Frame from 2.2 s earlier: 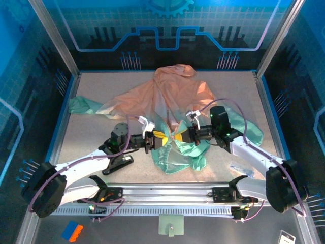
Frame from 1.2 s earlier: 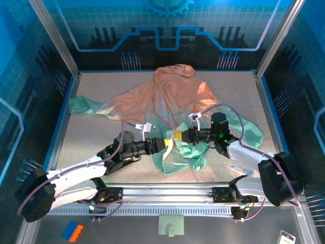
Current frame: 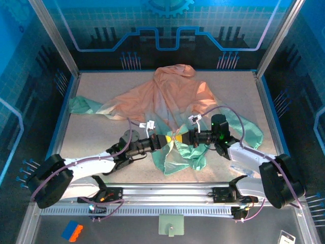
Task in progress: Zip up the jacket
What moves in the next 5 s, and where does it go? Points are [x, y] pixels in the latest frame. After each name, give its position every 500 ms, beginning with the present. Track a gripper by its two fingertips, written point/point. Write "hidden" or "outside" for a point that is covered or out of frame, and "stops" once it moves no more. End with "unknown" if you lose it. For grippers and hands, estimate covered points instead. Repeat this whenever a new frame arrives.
robot's left gripper: [170, 139]/[170, 139] [170, 144]/[170, 144] [166, 142]/[166, 142] [165, 145]/[165, 145] [166, 145]/[166, 144] [166, 145]/[166, 145] [165, 145]/[165, 145] stops
robot's right gripper: [177, 137]/[177, 137] [177, 138]/[178, 137] [183, 135]/[187, 132] [174, 148]/[178, 143] [168, 149]/[173, 142] [165, 149]/[171, 142] [171, 144]/[175, 138] [171, 148]/[175, 142] [171, 147]/[173, 142] [169, 147]/[171, 142] [169, 148]/[171, 144]

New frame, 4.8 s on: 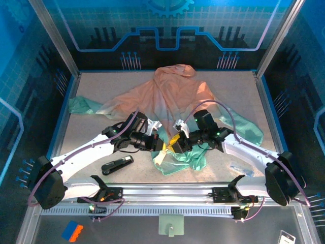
robot's left gripper: [164, 148]/[164, 148] [164, 148]/[164, 148] [164, 147]/[164, 147] [161, 150]/[161, 150] [159, 153]/[159, 153] [159, 154]/[159, 154] stops
robot's right gripper: [169, 147]/[171, 143] [170, 147]/[170, 146] [172, 143]/[172, 143] [174, 140]/[174, 140] [167, 153]/[168, 148] [164, 154]/[165, 148] [164, 154]/[164, 154] [165, 152]/[165, 151] [166, 150]/[166, 149] [167, 152]/[167, 148] [164, 160]/[165, 153]

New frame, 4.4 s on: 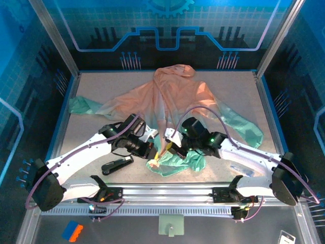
robot's left gripper: [156, 157]/[156, 157] [157, 155]/[157, 155] [158, 156]/[158, 156] [157, 155]/[157, 155] [151, 149]/[158, 152] [146, 155]/[154, 154] [154, 155]/[154, 155] [152, 155]/[152, 155] [150, 157]/[150, 157] [151, 157]/[151, 157] [153, 156]/[153, 156]
robot's right gripper: [167, 148]/[167, 148] [164, 160]/[165, 153] [163, 159]/[163, 152] [163, 155]/[163, 155] [162, 154]/[162, 154] [162, 154]/[162, 154] [162, 154]/[162, 154] [161, 152]/[161, 151] [162, 149]/[163, 149] [160, 156]/[161, 151] [159, 156]/[159, 152]

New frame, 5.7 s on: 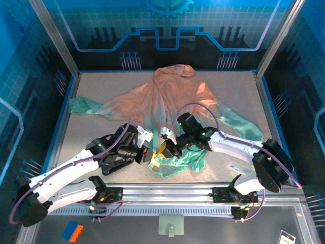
robot's left gripper: [153, 155]/[153, 155] [154, 154]/[154, 154] [153, 155]/[153, 155] [152, 155]/[152, 155] [151, 157]/[151, 157] [149, 160]/[149, 160] [148, 159]/[148, 159] [145, 161]/[145, 161] [143, 163]/[143, 163] stops
robot's right gripper: [159, 154]/[159, 153] [160, 152]/[161, 151] [162, 150]/[162, 150] [165, 144]/[165, 143] [165, 142]/[166, 142] [164, 137]/[164, 137] [162, 132]/[162, 132] [162, 126]/[162, 126] [159, 121]/[159, 121] [161, 115]/[161, 114] [163, 108]/[164, 108]

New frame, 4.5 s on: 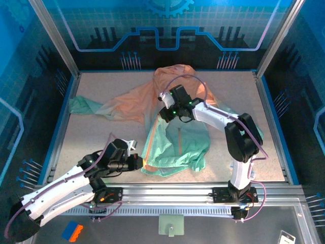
robot's left gripper: [143, 163]/[143, 163] [143, 163]/[143, 163] [142, 164]/[142, 164] [140, 163]/[140, 163] [139, 163]/[139, 163] [139, 163]/[139, 163] [138, 154]/[146, 153] [134, 154]/[144, 153] [142, 157]/[142, 157] [138, 154]/[139, 154] [137, 153]/[137, 153]
robot's right gripper: [161, 114]/[162, 114] [163, 108]/[164, 108] [164, 105]/[164, 105] [164, 97]/[164, 97] [165, 91]/[165, 91] [165, 90]/[165, 90] [167, 102]/[167, 101] [166, 98]/[166, 97] [164, 88]/[164, 88] [162, 88]/[162, 88] [162, 86]/[162, 86]

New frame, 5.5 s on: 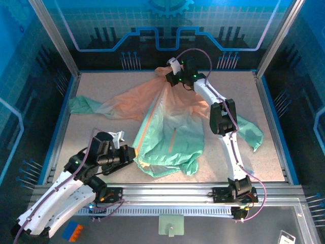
robot's left gripper: [136, 153]/[137, 153] [135, 156]/[135, 156] [136, 157]/[136, 157] [139, 157]/[139, 157] [144, 159]/[144, 159] [146, 155]/[147, 155] [145, 151]/[146, 150] [137, 127]/[138, 127] [119, 121]/[119, 121] [112, 120]/[114, 119] [114, 105]/[121, 104]
robot's right gripper: [166, 77]/[166, 76] [178, 70]/[179, 70] [161, 91]/[165, 89] [162, 99]/[164, 98] [174, 94]/[180, 93] [157, 101]/[162, 100] [161, 105]/[166, 104] [186, 117]/[192, 116] [185, 133]/[191, 132] [179, 111]/[185, 110] [172, 92]/[178, 92]

